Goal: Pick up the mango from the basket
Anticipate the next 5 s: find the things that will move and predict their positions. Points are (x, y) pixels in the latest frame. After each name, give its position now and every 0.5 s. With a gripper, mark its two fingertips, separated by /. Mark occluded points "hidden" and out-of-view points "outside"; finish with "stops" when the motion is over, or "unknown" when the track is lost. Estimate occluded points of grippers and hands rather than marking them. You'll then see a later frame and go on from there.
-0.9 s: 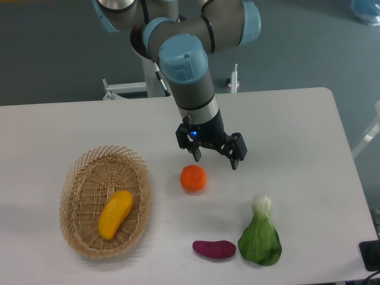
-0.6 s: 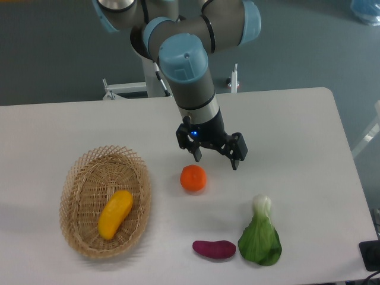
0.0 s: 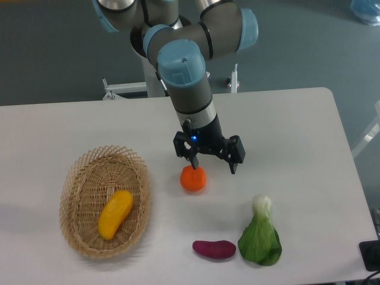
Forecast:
yellow mango: (115, 214) (115, 214) (115, 214) (115, 214) (115, 215) (114, 216) (114, 216) (130, 209) (195, 183) (267, 155) (286, 146)
gripper: (231, 171)/(197, 167) (210, 177)/(174, 174) (131, 198)/(97, 193) (125, 211)/(94, 204) (127, 215)/(98, 205) (129, 214)/(100, 205) (125, 214)/(107, 209) (128, 210)/(112, 206) (194, 179)/(177, 176) (289, 148)/(271, 144) (299, 142)/(280, 138)

